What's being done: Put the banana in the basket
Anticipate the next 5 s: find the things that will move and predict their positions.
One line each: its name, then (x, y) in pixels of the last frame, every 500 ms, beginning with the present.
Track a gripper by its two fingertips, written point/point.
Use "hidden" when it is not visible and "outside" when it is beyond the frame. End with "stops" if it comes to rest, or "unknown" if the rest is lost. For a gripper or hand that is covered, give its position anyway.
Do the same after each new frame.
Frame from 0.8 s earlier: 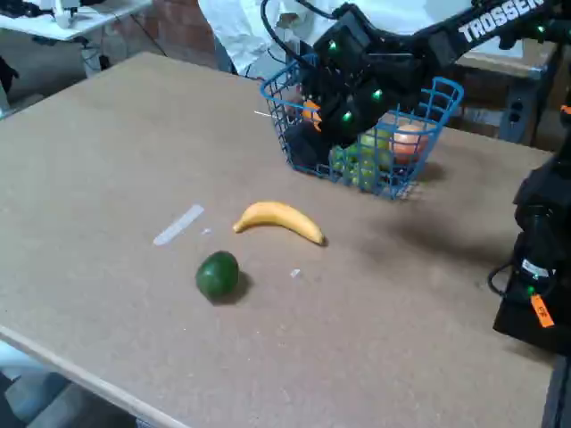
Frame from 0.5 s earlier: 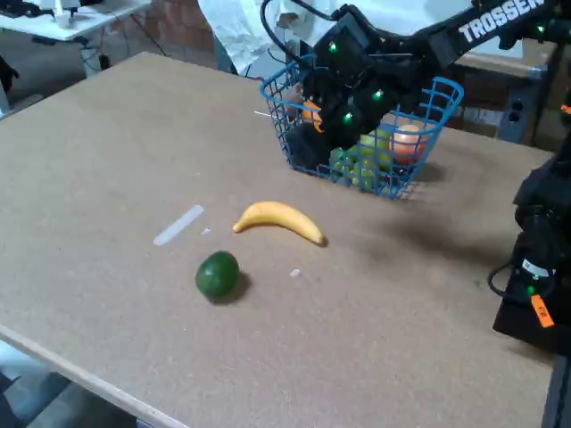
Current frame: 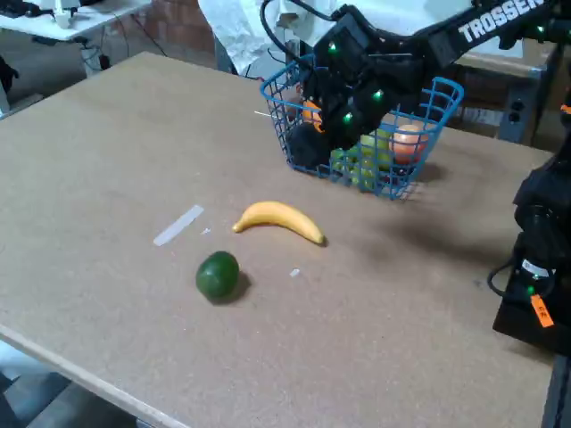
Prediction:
yellow banana: (279, 218) (279, 218) (279, 218) (279, 218) (279, 218) (279, 218) (279, 218) (276, 219) (266, 193) (255, 132) (286, 55)
gripper: (298, 160)/(307, 154) (297, 157)/(314, 147) (286, 190)/(306, 178) (281, 212)/(301, 200) (283, 223)/(303, 211) (282, 224)/(302, 212) (283, 233)/(300, 222) (287, 225)/(288, 224) (278, 212)/(280, 212) (261, 146)/(262, 146) (285, 45)/(287, 45)

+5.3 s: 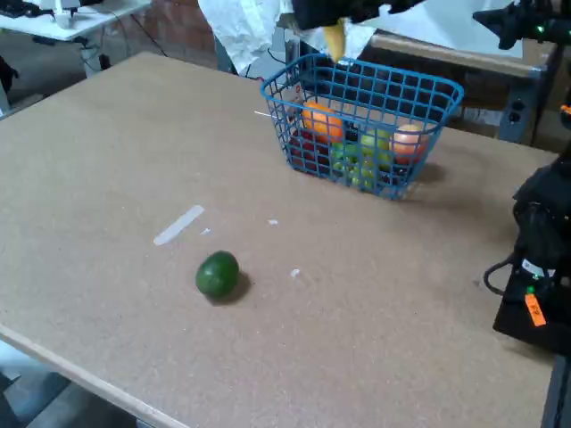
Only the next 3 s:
yellow banana: (319, 12) (333, 36) (348, 60) (361, 80) (361, 93) (353, 113) (344, 123)
gripper: (324, 16)/(327, 15) (369, 29)/(371, 30) (374, 75)/(376, 75) (368, 90)/(370, 90) (372, 100)/(374, 100) (360, 101)/(384, 99) (357, 72)/(383, 70)

